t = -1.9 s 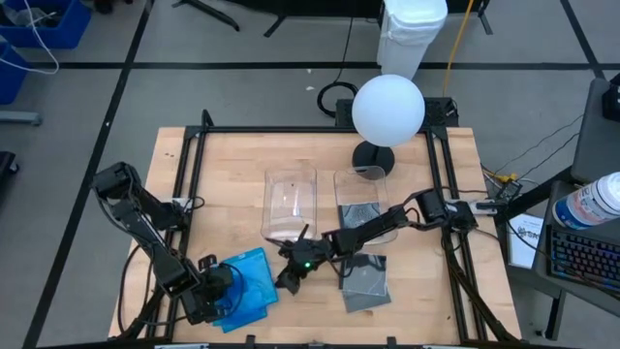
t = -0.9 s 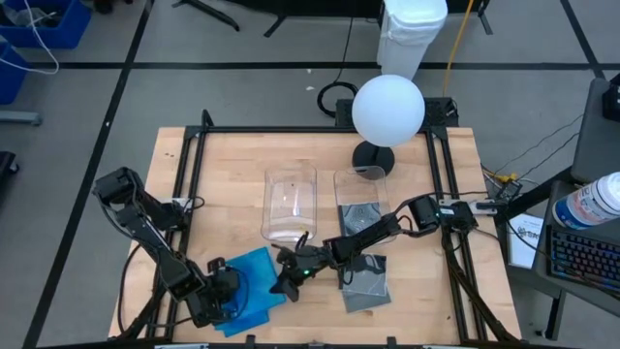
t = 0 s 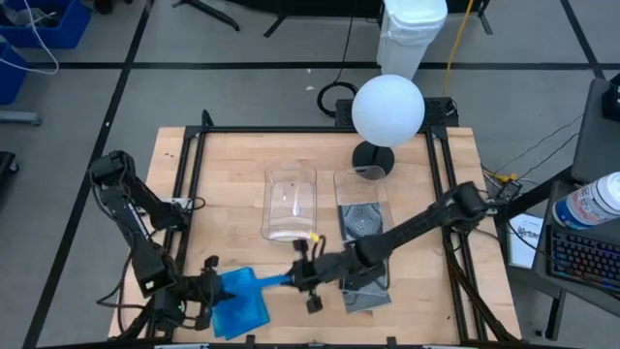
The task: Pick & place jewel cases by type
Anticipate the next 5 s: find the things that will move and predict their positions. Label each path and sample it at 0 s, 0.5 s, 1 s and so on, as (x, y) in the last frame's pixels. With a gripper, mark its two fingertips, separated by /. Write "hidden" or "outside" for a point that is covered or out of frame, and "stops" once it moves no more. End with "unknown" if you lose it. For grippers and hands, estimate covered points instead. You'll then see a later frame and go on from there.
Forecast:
blue jewel case: (256, 283) (276, 178) (284, 189) (288, 199) (293, 201) (290, 205) (290, 207) stops
robot's left gripper: (238, 296)/(238, 298) (252, 283)/(252, 285) (247, 285)/(247, 287) (239, 295)/(238, 297) (237, 297)/(236, 299) (234, 298)/(233, 300) (234, 298)/(233, 300) (234, 298)/(233, 300) (235, 297)/(234, 299) (240, 292)/(239, 294) (271, 271)/(269, 278)
robot's right gripper: (277, 280)/(277, 277) (290, 194)/(290, 193) (293, 202)/(294, 201) (295, 212)/(297, 212) (298, 212)/(300, 212) (296, 216)/(298, 216) (294, 218)/(296, 217) (292, 222)/(299, 219) (297, 211)/(305, 205) (306, 211)/(309, 199) (348, 225)/(348, 225)

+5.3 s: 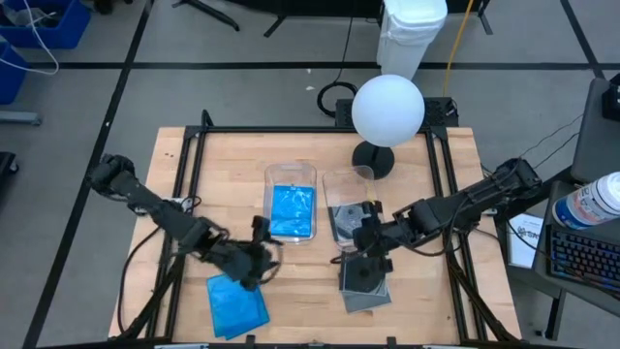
robot's left gripper: (285, 244)/(281, 262) (288, 239)/(285, 253) (287, 234)/(285, 247) (287, 239)/(286, 248) (284, 241)/(284, 242) (286, 241)/(286, 242) (280, 239)/(280, 239) (279, 239)/(279, 240) (283, 238)/(282, 248) (268, 253)/(266, 263) (234, 245)/(235, 246)
robot's right gripper: (358, 247)/(357, 235) (363, 248)/(361, 232) (361, 250)/(359, 235) (361, 251)/(359, 240) (355, 243)/(355, 242) (350, 242)/(350, 241) (354, 242)/(354, 242) (353, 244)/(353, 241) (352, 246)/(352, 237) (360, 246)/(360, 236) (372, 236)/(372, 229)

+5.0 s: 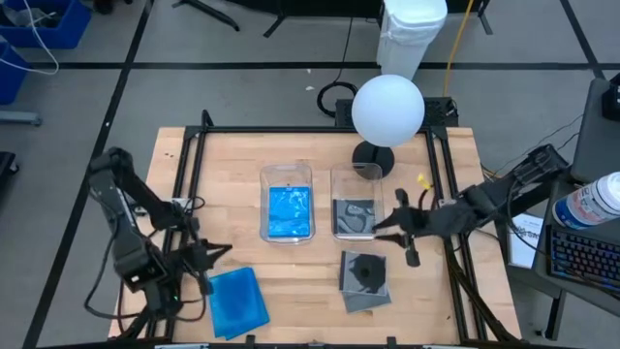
robot's left gripper: (234, 245)/(235, 246) (243, 251)/(243, 252) (254, 267)/(254, 268) (258, 267)/(258, 268) (262, 254)/(262, 256) (269, 248)/(268, 250) (270, 251)/(270, 253) (251, 268)/(250, 280) (265, 282)/(261, 296) (264, 279)/(261, 290) (275, 286)/(271, 296)
robot's right gripper: (372, 236)/(372, 229) (371, 235)/(371, 235) (375, 233)/(375, 232) (374, 220)/(374, 220) (369, 217)/(369, 217) (366, 220)/(366, 220) (366, 220)/(366, 220) (368, 238)/(368, 238) (368, 233)/(368, 233) (389, 256)/(389, 256) (395, 269)/(396, 259)

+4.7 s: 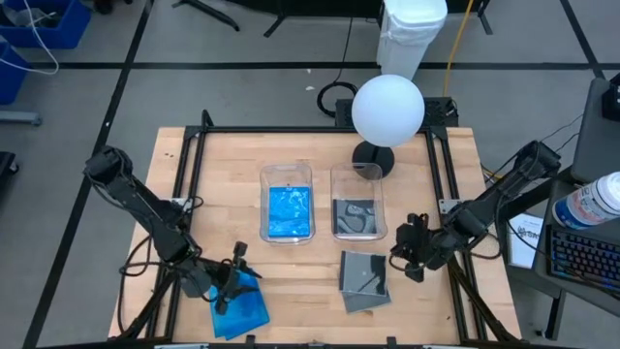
robot's left gripper: (264, 279)/(261, 290) (286, 295)/(281, 304) (315, 306)/(315, 306) (332, 292)/(332, 292) (330, 295)/(330, 295) (335, 284)/(335, 284) (340, 276)/(340, 276) (344, 273)/(344, 274) (347, 271)/(347, 272) (349, 272)/(349, 272) (344, 273)/(343, 273)

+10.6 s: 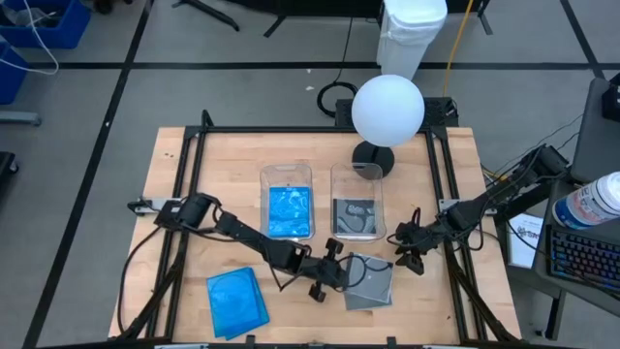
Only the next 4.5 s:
gray jewel case: (369, 277) (371, 278) (372, 278) (373, 278) (374, 279) (374, 280) (375, 283) (373, 286) (374, 274) (360, 224)
robot's left gripper: (346, 272)/(346, 272) (350, 273)/(350, 273) (351, 273)/(351, 273) (353, 273)/(353, 273) (353, 273)/(353, 273) (354, 272)/(354, 273) (353, 270)/(353, 272) (348, 267)/(348, 269) (335, 270)/(335, 272) (326, 283)/(326, 284)
robot's right gripper: (395, 265)/(396, 255) (399, 270)/(399, 261) (399, 269)/(399, 261) (396, 267)/(397, 259) (393, 268)/(394, 263) (393, 267)/(394, 266) (394, 269)/(394, 268) (394, 271)/(393, 270) (394, 259)/(394, 257) (382, 217)/(383, 215)

